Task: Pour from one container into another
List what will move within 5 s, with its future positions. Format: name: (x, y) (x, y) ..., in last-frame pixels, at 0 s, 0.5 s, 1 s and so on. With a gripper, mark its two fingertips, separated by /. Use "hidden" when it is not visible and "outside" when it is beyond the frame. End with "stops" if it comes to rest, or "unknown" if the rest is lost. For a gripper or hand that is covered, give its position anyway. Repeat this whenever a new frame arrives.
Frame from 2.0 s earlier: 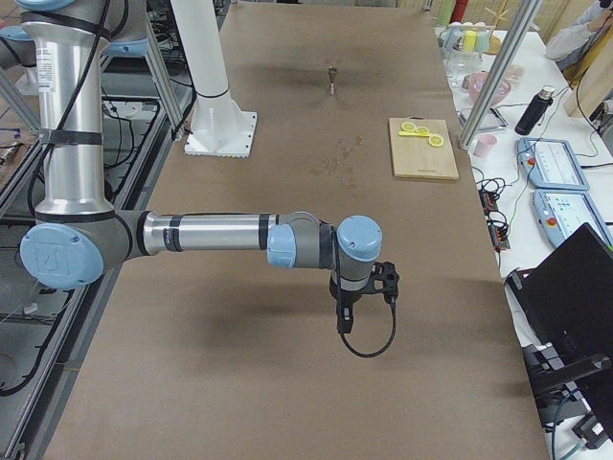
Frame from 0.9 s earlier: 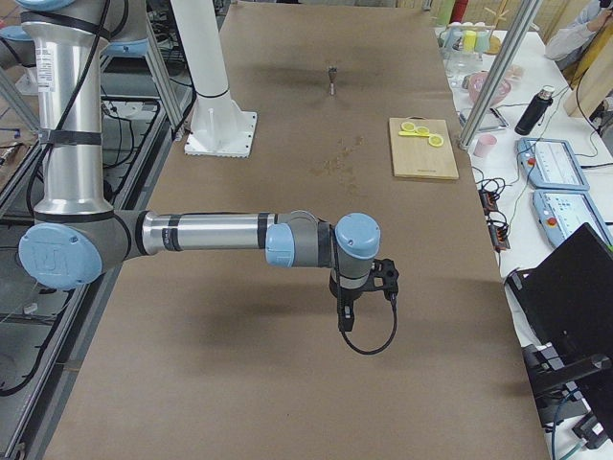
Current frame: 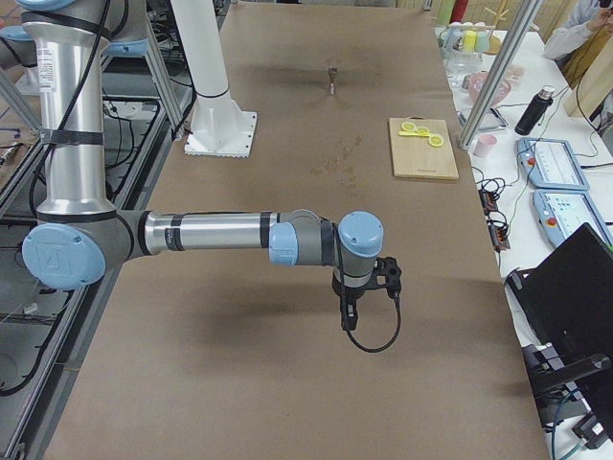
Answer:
robot's left gripper: outside outside outside outside outside outside outside outside (326, 5)/(332, 10) (322, 17)/(329, 23) (313, 31)/(319, 38)
robot's right gripper: (343, 291)/(346, 325) (344, 288)/(348, 321) (350, 280)/(355, 313) (362, 259)/(374, 289) (371, 237)/(391, 263) (367, 226)/(393, 248) (360, 215)/(388, 233) (351, 224)/(378, 242) (340, 236)/(366, 252) (337, 236)/(365, 247) (346, 236)/(373, 243)

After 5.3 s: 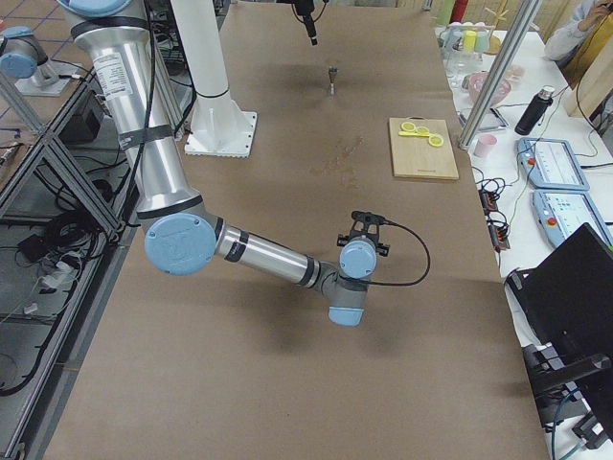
robot's left gripper: (312, 36)/(316, 44) (315, 46)/(316, 54) (320, 48)/(320, 56) (325, 49)/(326, 58) (327, 55)/(328, 62) (326, 61)/(327, 70) (327, 68)/(328, 77) (328, 74)/(329, 82) (330, 73)/(332, 83) (332, 75)/(333, 85) (334, 78)/(336, 85)

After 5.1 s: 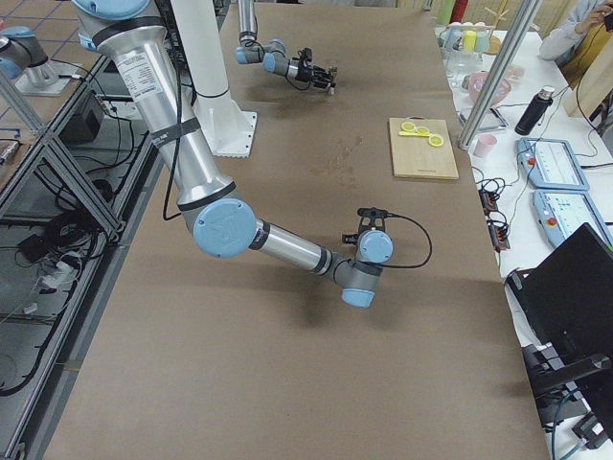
steel jigger: (332, 80) (332, 80) (333, 80) (333, 78) (335, 75) (339, 71) (341, 72) (342, 78) (343, 84) (343, 88) (342, 90)
robot's left gripper: (335, 78)/(336, 85) (336, 78)/(337, 84) (337, 79)/(338, 83) (339, 79)/(339, 81) (340, 76)/(340, 79) (344, 71)/(345, 74) (348, 70)/(348, 73) (352, 78)/(351, 81) (350, 86)/(349, 89) (350, 92)/(349, 95) (350, 95)/(348, 99)
robot's right gripper: (352, 238)/(378, 240) (352, 237)/(377, 239) (352, 236)/(377, 239) (352, 236)/(376, 238) (354, 236)/(374, 238) (356, 235)/(372, 237) (357, 235)/(371, 237) (359, 228)/(373, 230) (370, 208)/(384, 210) (384, 177)/(398, 180) (387, 154)/(402, 158)

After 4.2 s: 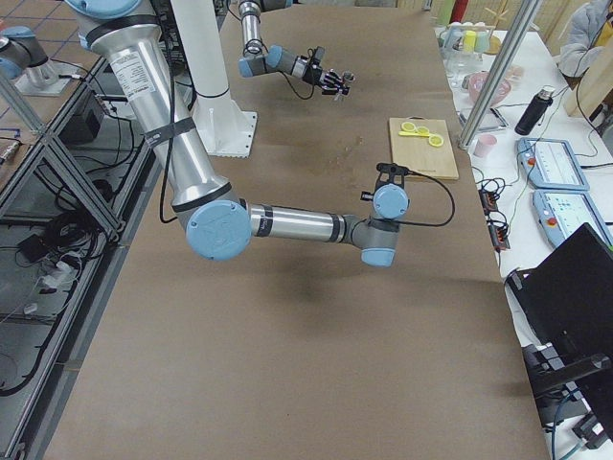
steel jigger: (343, 86) (342, 88) (342, 90) (344, 92) (346, 94) (348, 95) stops
small clear glass cup: hidden hidden hidden hidden hidden (394, 139) (391, 138) (388, 136) (379, 125) (368, 112) (361, 103)
robot's left gripper: (350, 89)/(349, 92) (350, 93)/(349, 97) (350, 95)/(348, 98) (350, 99)/(347, 103) (355, 99)/(352, 102) stops
robot's right gripper: (377, 197)/(391, 199) (386, 167)/(400, 170) (388, 148)/(403, 151) (385, 138)/(400, 141) (387, 140)/(402, 142) (386, 139)/(401, 140) (386, 140)/(401, 140) (383, 140)/(397, 140) (375, 130)/(389, 130) (361, 116)/(375, 116) (354, 106)/(368, 106)

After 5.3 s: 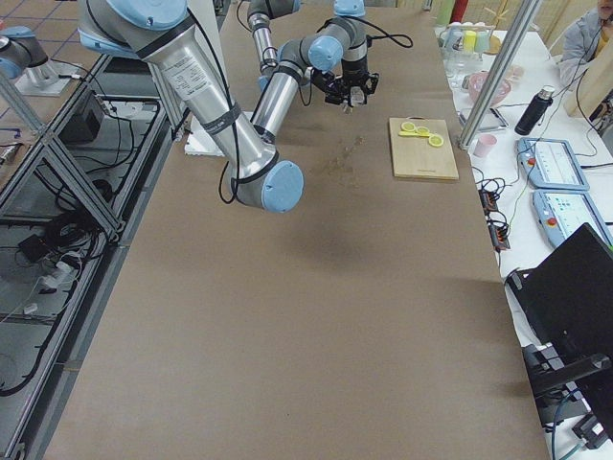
small clear glass cup: (357, 97) (355, 96) (353, 95) (351, 94) (350, 93) (348, 92) (347, 92) stops
robot's right gripper: (351, 102)/(365, 102) (349, 103)/(363, 103) (346, 104)/(360, 103) (345, 105)/(359, 104) (342, 102)/(356, 102) (340, 102)/(353, 102) (341, 99)/(354, 100) (340, 99)/(353, 100) (337, 101)/(350, 102) stops

